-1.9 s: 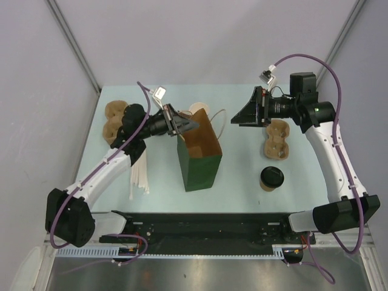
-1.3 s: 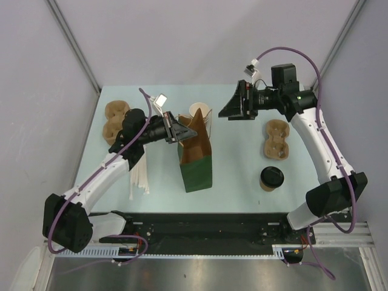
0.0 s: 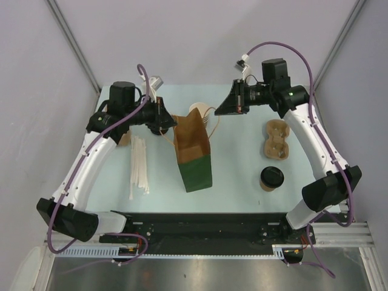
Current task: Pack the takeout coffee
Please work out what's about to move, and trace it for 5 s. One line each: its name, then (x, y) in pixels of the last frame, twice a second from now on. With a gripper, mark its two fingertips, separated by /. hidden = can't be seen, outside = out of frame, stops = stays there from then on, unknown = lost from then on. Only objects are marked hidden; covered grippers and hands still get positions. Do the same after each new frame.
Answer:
green paper bag: (193, 152) (196, 146) stops
robot's left gripper: (176, 122)/(176, 123) (172, 126)/(172, 126) (170, 130)/(170, 130) (173, 136)/(173, 136) (178, 136)/(178, 136) (179, 137)/(179, 137) stops
robot's right gripper: (215, 113)/(215, 113) (234, 125)/(234, 125) (237, 129)/(237, 129) (229, 134)/(229, 134) (219, 138)/(219, 138) (216, 139)/(216, 139) (222, 118)/(231, 119) (258, 91)/(271, 89) (277, 122)/(288, 113) (276, 128)/(284, 118) (279, 126)/(281, 122)

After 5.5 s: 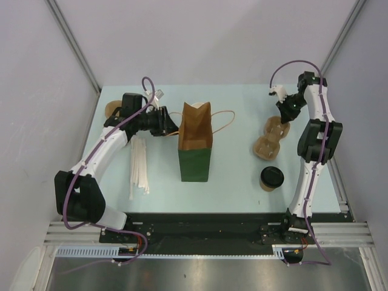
green paper bag: (195, 143) (193, 143) (192, 143) (191, 143) (197, 149) (202, 146) (205, 142) (206, 141) (206, 142) (206, 144) (207, 146)
brown pulp cup carrier: (272, 138) (280, 107) (263, 82) (229, 60) (202, 93) (203, 123) (204, 136) (206, 137) (210, 138) (209, 141) (209, 144)
robot's left gripper: (177, 133)/(181, 132) (172, 123)/(179, 122) (173, 120)/(180, 119) (179, 125)/(183, 125) (185, 125)/(185, 125) (188, 122)/(188, 122) (190, 121)/(190, 121) (191, 121)/(191, 121) (192, 125)/(192, 125) (193, 127)/(193, 127) (193, 128)/(193, 128)
robot's right gripper: (283, 122)/(283, 122) (296, 93)/(296, 93) (294, 62)/(294, 62) (254, 39)/(254, 39) (219, 67)/(219, 67) (213, 95)/(213, 95) (209, 113)/(209, 113) (210, 123)/(210, 123) (217, 125)/(217, 125) (212, 132)/(212, 132) (211, 135)/(211, 135)

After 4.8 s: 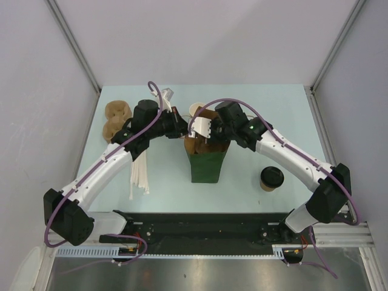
brown pulp cup carrier: (209, 143) (209, 146) (209, 148) (209, 149) (210, 149) (209, 148) (208, 148) (206, 149) (205, 151) (204, 155) (205, 152)
robot's left gripper: (194, 128)/(194, 128) (194, 130)/(194, 130) (193, 130)/(193, 130) (192, 130)/(192, 130) (192, 129)/(192, 129) (192, 129)/(192, 129) (191, 129)/(191, 129) (192, 128)/(195, 129) (191, 127)/(196, 129) (186, 124)/(197, 128) (183, 120)/(198, 127)
robot's right gripper: (211, 134)/(211, 134) (210, 138)/(210, 138) (209, 140)/(209, 140) (210, 142)/(210, 142) (209, 146)/(209, 137) (207, 139)/(208, 127) (205, 113)/(214, 90) (213, 120)/(220, 99) (213, 120)/(215, 112) (214, 120)/(214, 120) (215, 118)/(215, 118)

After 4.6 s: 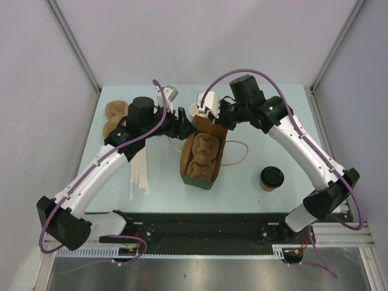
robot's left gripper: (185, 123)/(197, 128) (182, 120)/(199, 127) (171, 102)/(189, 108) (168, 98)/(186, 106) (213, 104)/(223, 130) (272, 176)/(267, 206) (267, 165)/(270, 188) (270, 154)/(277, 175) (268, 156)/(277, 175) (270, 159)/(279, 178) (271, 163)/(280, 182)
robot's right gripper: (213, 122)/(213, 122) (216, 116)/(216, 116) (214, 115)/(217, 109) (216, 106)/(227, 87) (263, 96)/(282, 87) (292, 116)/(315, 116) (300, 116)/(321, 121) (305, 109)/(324, 117) stops

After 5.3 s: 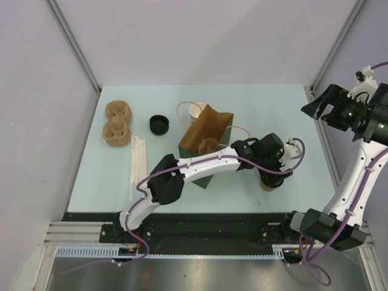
coffee cup with black lid: (272, 179) (271, 178) (271, 177) (276, 168) (275, 144) (200, 108) (157, 109) (152, 124) (154, 112) (156, 92) (193, 116)
robot's left gripper: (270, 164)/(278, 183) (269, 164)/(278, 183) (269, 165)/(278, 183) (275, 159)/(282, 176) (274, 127)/(282, 148) (195, 76)/(209, 94) (131, 99)/(148, 106) (138, 120)/(153, 125) (141, 108)/(155, 113) (138, 83)/(153, 92) (181, 99)/(190, 119)
robot's right gripper: (304, 108)/(322, 116) (304, 108)/(322, 116) (303, 108)/(322, 116) (303, 108)/(322, 116) (307, 98)/(325, 106) (274, 92)/(292, 91) (225, 107)/(236, 96) (216, 119)/(222, 109) (218, 116)/(218, 116) (217, 114)/(217, 114) (213, 115)/(213, 115)

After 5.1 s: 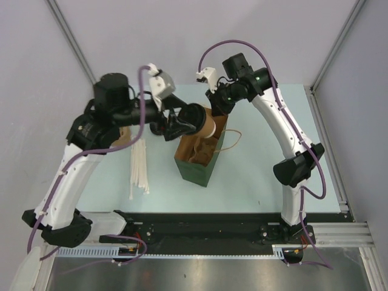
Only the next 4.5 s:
green paper bag: (202, 147) (198, 145) (206, 144) (213, 143) (216, 145) (217, 146) (211, 140) (200, 147) (193, 158) (189, 161)
brown pulp cup carrier: (202, 152) (196, 150) hidden hidden hidden hidden (215, 144) (204, 151) (197, 157) (192, 159)
coffee cup with black lid: (198, 121) (199, 133) (201, 136) (203, 138) (205, 139) (206, 139) (203, 140) (195, 150) (194, 156) (197, 157)
robot's left gripper: (187, 106)/(195, 126) (195, 120)/(204, 138) (200, 124)/(209, 140) (196, 126)/(205, 141) (201, 127)/(209, 144) (202, 128)/(209, 144) (200, 126)/(207, 143) (190, 144)/(196, 162) (194, 148)/(199, 167) (194, 149)/(199, 168)
robot's right gripper: (213, 115)/(213, 115) (210, 117)/(210, 117) (211, 117)/(211, 117) (221, 139)/(229, 132) (226, 121)/(236, 107) (220, 121)/(221, 116) (217, 116)/(217, 116) (214, 128)/(214, 128) (205, 137)/(205, 137) (202, 140)/(202, 140)

